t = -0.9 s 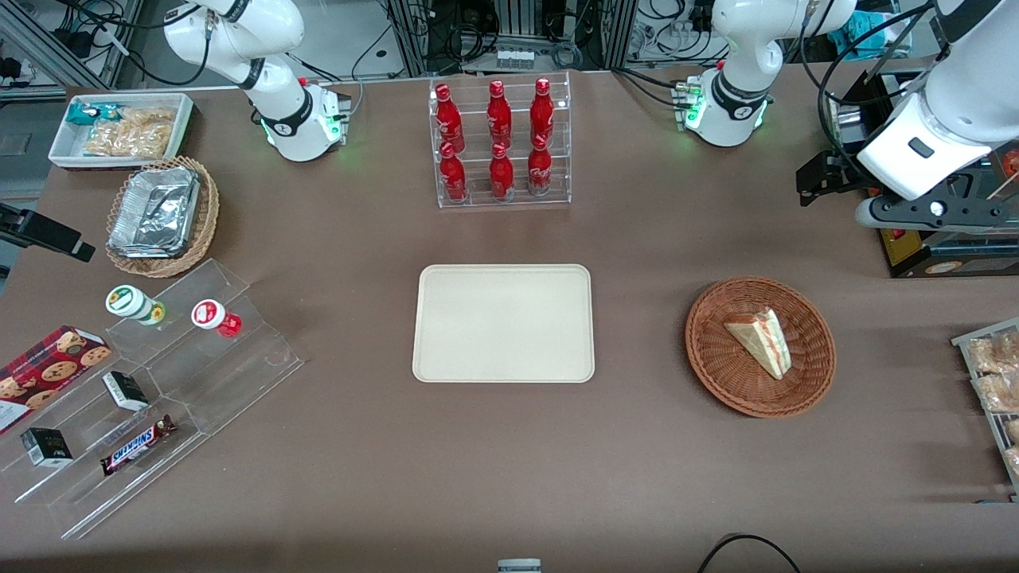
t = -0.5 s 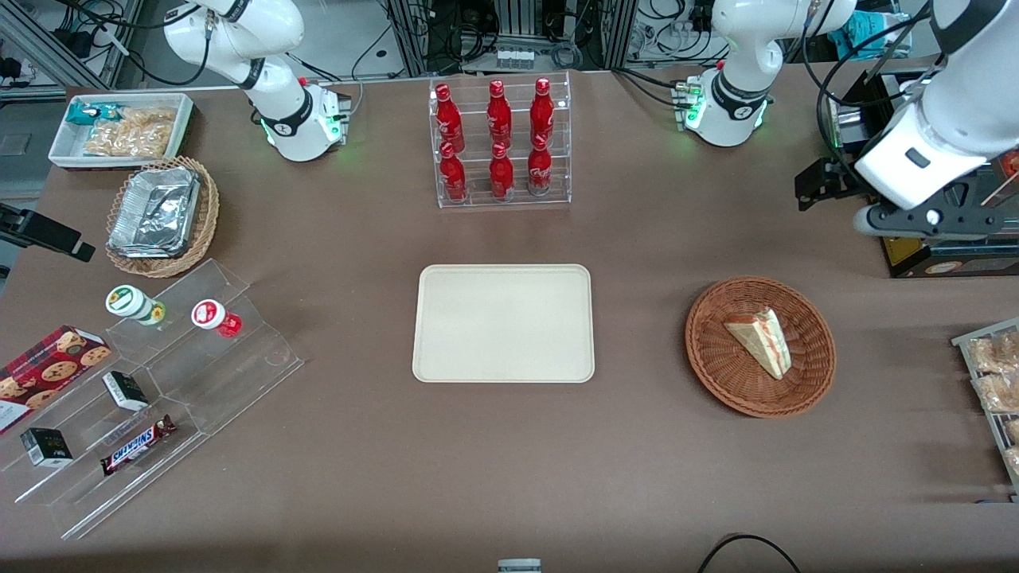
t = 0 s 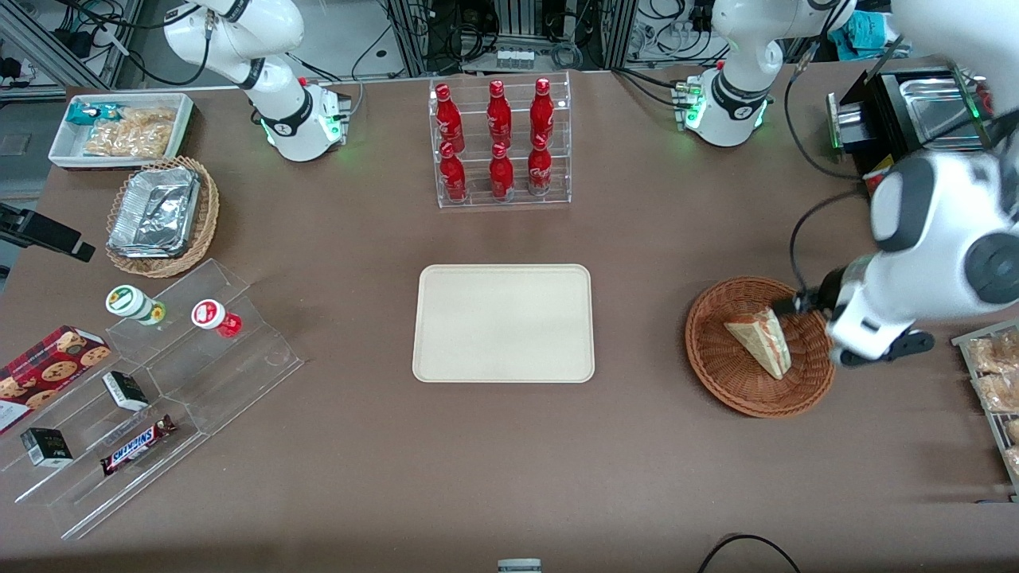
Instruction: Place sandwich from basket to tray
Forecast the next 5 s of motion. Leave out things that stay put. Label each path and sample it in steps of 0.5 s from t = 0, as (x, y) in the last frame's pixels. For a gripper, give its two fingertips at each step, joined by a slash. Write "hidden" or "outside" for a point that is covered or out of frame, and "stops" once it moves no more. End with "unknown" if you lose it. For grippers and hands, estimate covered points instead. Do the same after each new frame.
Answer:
triangular sandwich: (763, 341) (763, 341) (763, 341) (763, 341) (763, 341) (746, 351) (648, 328) (592, 326) (535, 324) (508, 323) (508, 323)
gripper: (778, 304)/(830, 293) (741, 348)/(775, 321) (744, 347)/(777, 320) (756, 355)/(791, 327) (752, 354)/(777, 330) (750, 357)/(756, 351) (639, 326)/(646, 324) (529, 295)/(536, 295) (498, 308)/(507, 307) (496, 329)/(530, 326) (570, 332)/(623, 323)

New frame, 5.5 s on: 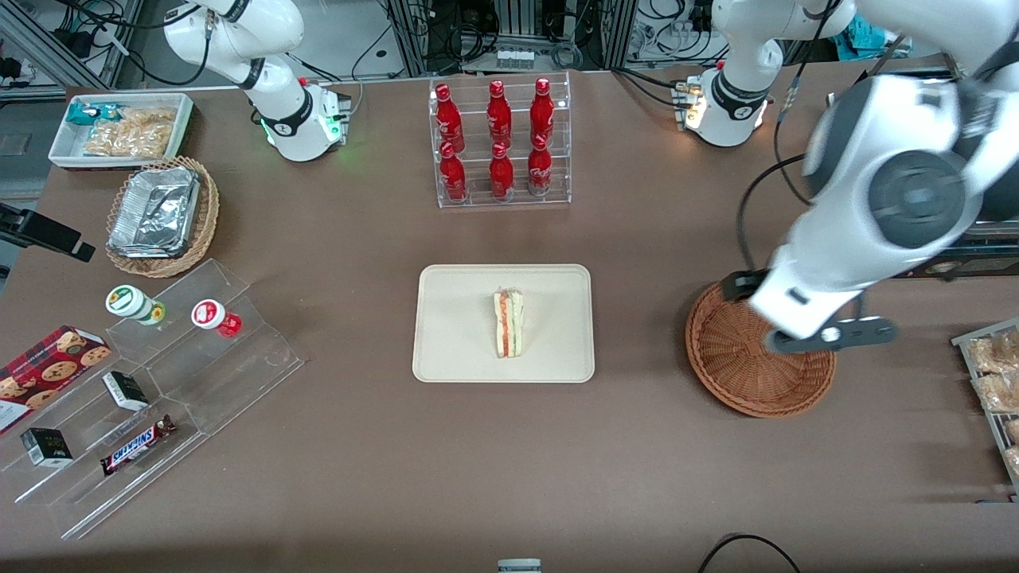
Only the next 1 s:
gripper: (738, 296)/(802, 288) (777, 201)/(845, 196) unknown

